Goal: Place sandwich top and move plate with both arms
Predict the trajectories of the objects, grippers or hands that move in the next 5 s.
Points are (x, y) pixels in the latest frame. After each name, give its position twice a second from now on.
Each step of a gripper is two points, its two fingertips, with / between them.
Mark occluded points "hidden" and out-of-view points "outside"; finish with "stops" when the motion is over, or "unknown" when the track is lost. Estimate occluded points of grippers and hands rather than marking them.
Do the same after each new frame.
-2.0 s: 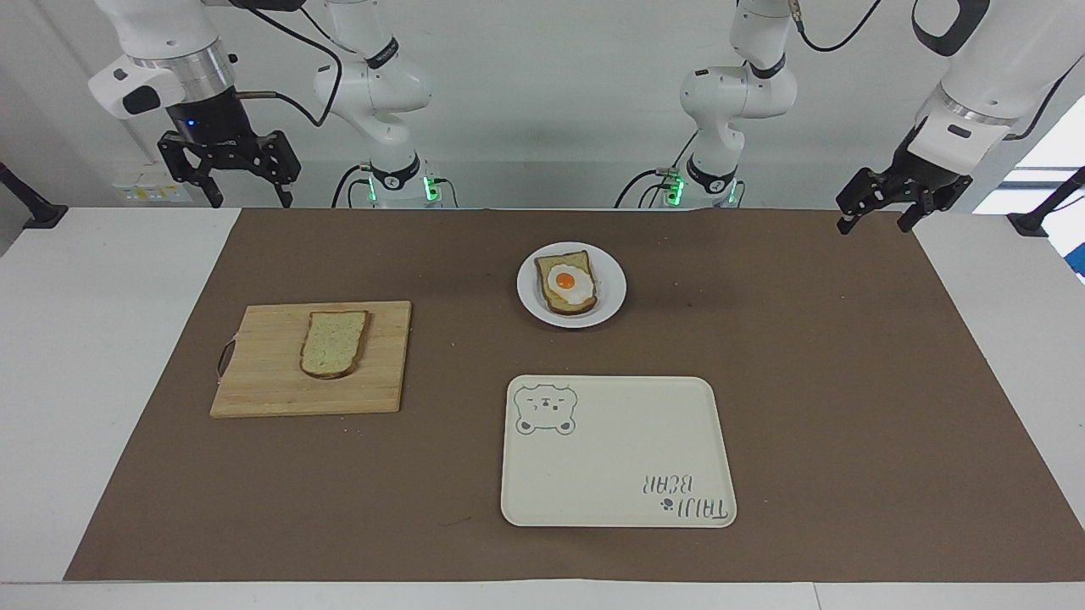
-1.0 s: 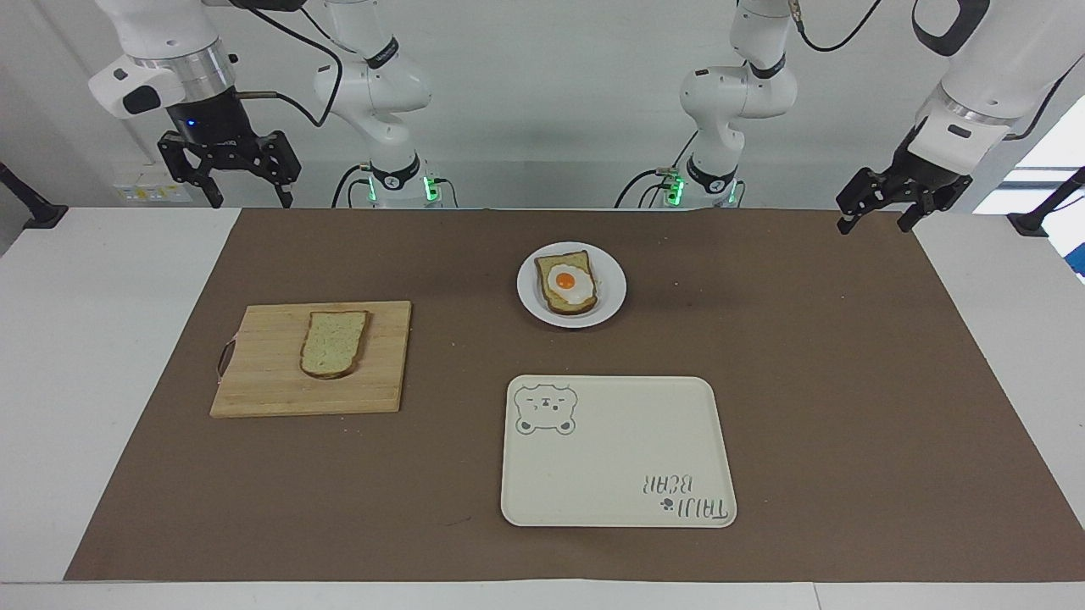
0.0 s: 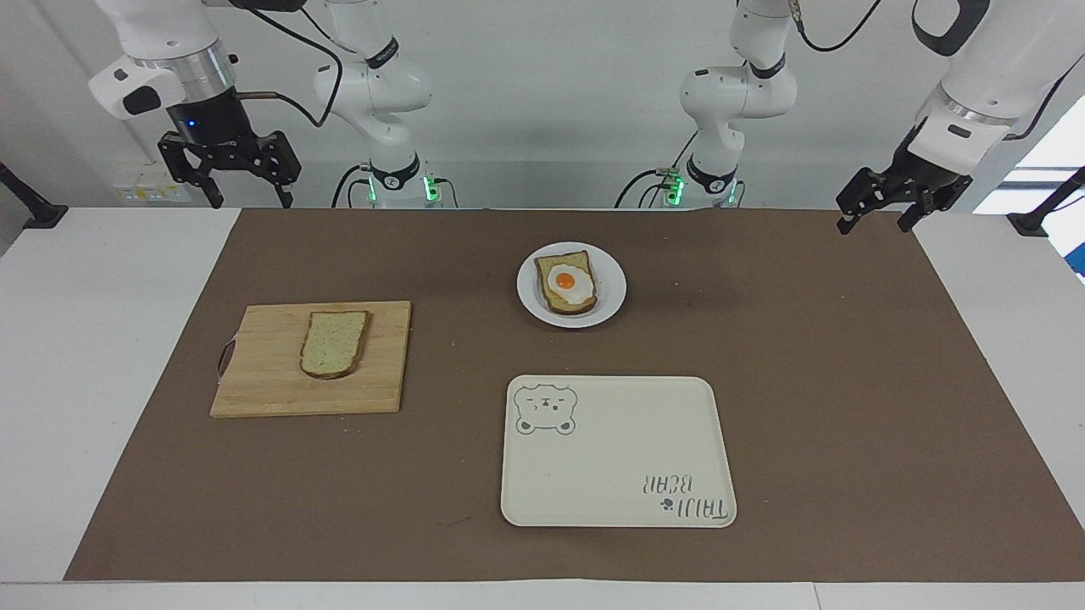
robot's right gripper: (220, 203)/(285, 204) (220, 203)/(285, 204) (221, 203)/(286, 203) (223, 202)/(287, 202) (224, 203)/(288, 203) (226, 205)/(290, 205) (234, 230)/(296, 229) (250, 264)/(310, 262) (269, 297)/(327, 293) (268, 322)/(324, 317) (266, 344)/(318, 338)

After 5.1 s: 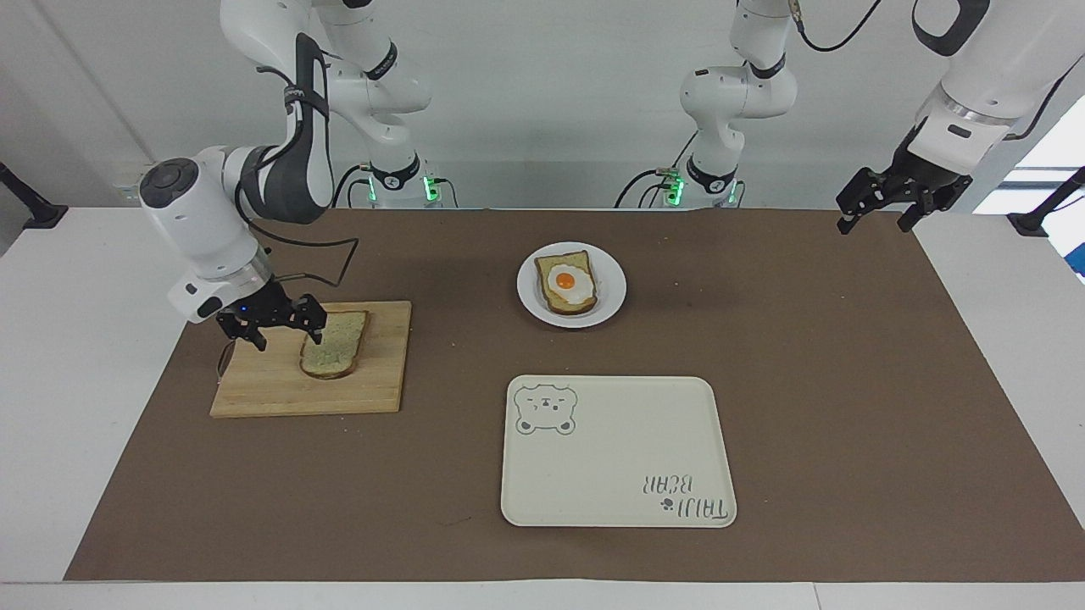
plain bread slice: (334, 342) (334, 342) (334, 342) (334, 342) (334, 342) (336, 342) (336, 342) (335, 343) (331, 332) (349, 315) (396, 300)
robot's right gripper: (265, 346)/(316, 341) (272, 358)/(320, 352) (282, 357)/(327, 352) (286, 356)/(330, 350) (303, 357)/(321, 354) (308, 355)/(311, 355) (308, 355)/(311, 355) (307, 356)/(310, 356) (301, 336)/(304, 336) (318, 320)/(321, 320) (367, 308)/(369, 307)

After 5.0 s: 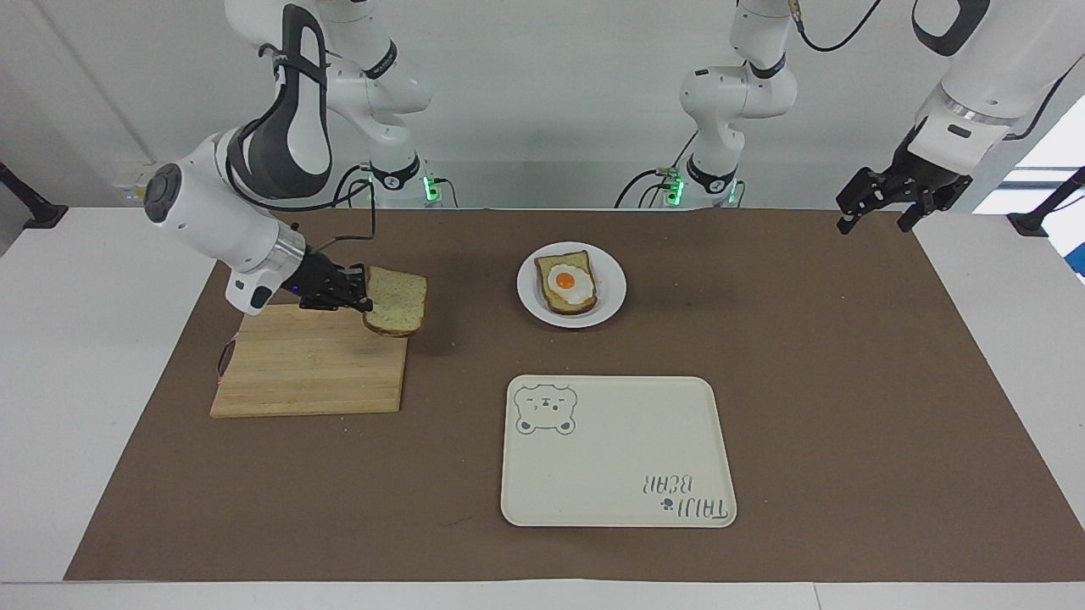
plain bread slice: (395, 300) (443, 288) (500, 274) (548, 263) (581, 254) (578, 254) (580, 266) (581, 277) stops
robot's right gripper: (366, 308)/(368, 307) (417, 299)/(420, 298) (470, 284)/(473, 282) (527, 267)/(530, 265) (557, 260)/(560, 259) (555, 260)/(557, 259) (559, 271)/(562, 270) (559, 283)/(562, 282) (554, 292)/(557, 291) (545, 297)/(568, 288) (512, 314)/(554, 295)

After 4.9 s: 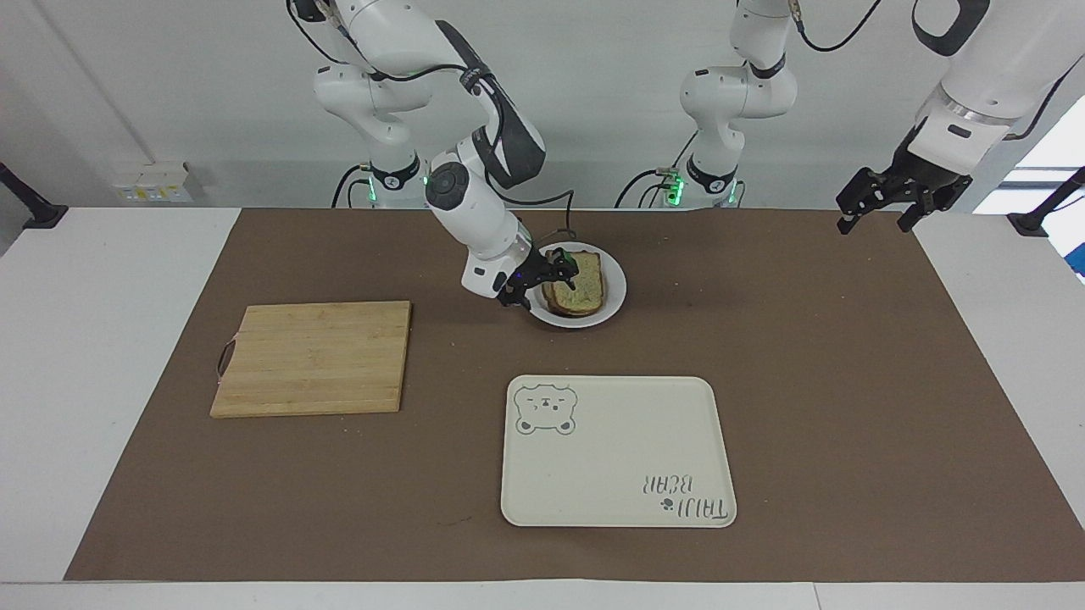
robot's left gripper: (846, 229)/(902, 226) (844, 229)/(900, 226) (793, 239)/(847, 242) (748, 261)/(793, 267) (710, 274)/(747, 285) (681, 281)/(709, 299) (655, 278)/(677, 298) (633, 275)/(654, 294) (614, 273)/(634, 290) (613, 274)/(629, 288) (612, 276)/(623, 285)
robot's right gripper: (530, 306)/(570, 288) (467, 325)/(512, 308) (444, 328)/(494, 313) (431, 330)/(484, 317) (382, 327)/(440, 317) (304, 298)/(365, 296) (261, 232)/(322, 234) (228, 192)/(288, 196) stops

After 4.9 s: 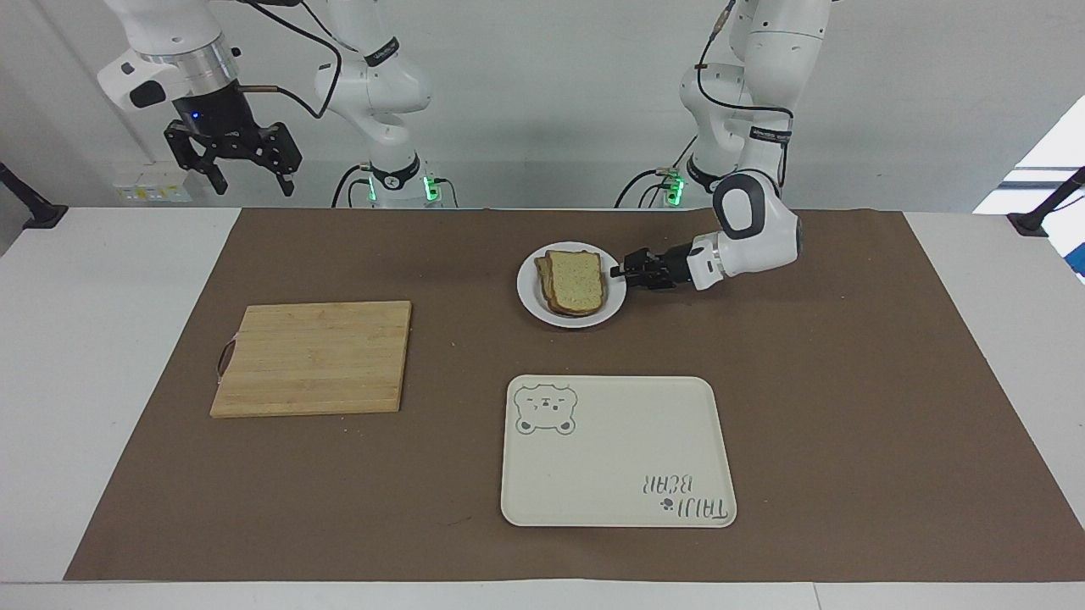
plain bread slice: (575, 283) (570, 281) (571, 283) (578, 288) (595, 302) (609, 332) (619, 368) (624, 399) (622, 412) (618, 417) (614, 423)
round white plate: (571, 285) (568, 285) (568, 286) (574, 291) (591, 307) (604, 338) (613, 373) (618, 403) (617, 416) (615, 419) (610, 425)
bread slice with fried egg: (566, 283) (563, 283) (564, 285) (570, 290) (584, 306) (597, 336) (606, 370) (611, 400) (609, 412) (606, 417) (602, 422)
robot's left gripper: (612, 275)/(625, 285) (609, 277)/(613, 280) (611, 278)/(611, 279) (621, 282)/(621, 283) (638, 293)/(639, 293) (655, 322)/(656, 323) (675, 353)/(675, 354) (673, 387)/(674, 387) (671, 397)/(672, 398) (668, 403)/(669, 403) (660, 409)/(661, 410)

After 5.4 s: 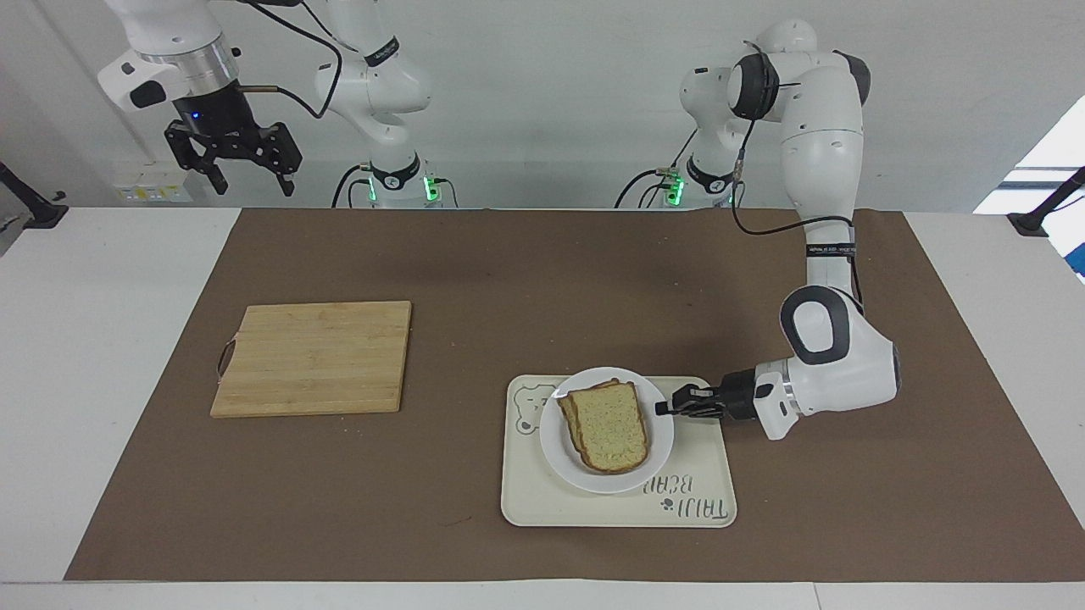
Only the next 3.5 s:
robot's left gripper: (660, 411)/(660, 411) (664, 417)/(682, 423) (674, 416)/(703, 425) (696, 406)/(740, 415) (773, 391)/(830, 398) (826, 305)/(886, 309) (834, 231)/(895, 232) (828, 223)/(887, 224)

